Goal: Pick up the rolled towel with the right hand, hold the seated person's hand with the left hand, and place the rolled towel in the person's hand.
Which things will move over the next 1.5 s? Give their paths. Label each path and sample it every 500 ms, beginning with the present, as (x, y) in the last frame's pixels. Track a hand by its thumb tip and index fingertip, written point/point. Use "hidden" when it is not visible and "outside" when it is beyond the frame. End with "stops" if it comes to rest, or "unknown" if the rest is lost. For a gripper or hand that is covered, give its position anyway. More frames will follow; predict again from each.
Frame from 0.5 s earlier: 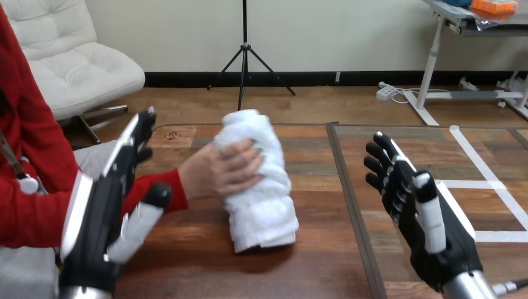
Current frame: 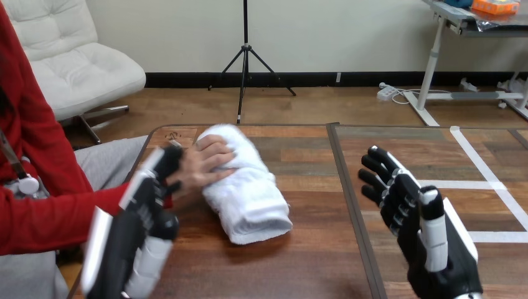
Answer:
left robot hand: (168, 220)/(176, 147) (179, 232)/(205, 167) (175, 228)/(203, 166) (171, 225)/(200, 164)
right robot hand: (429, 191)/(373, 149) (426, 203)/(361, 160) (427, 204)/(360, 162) (428, 206)/(359, 164)

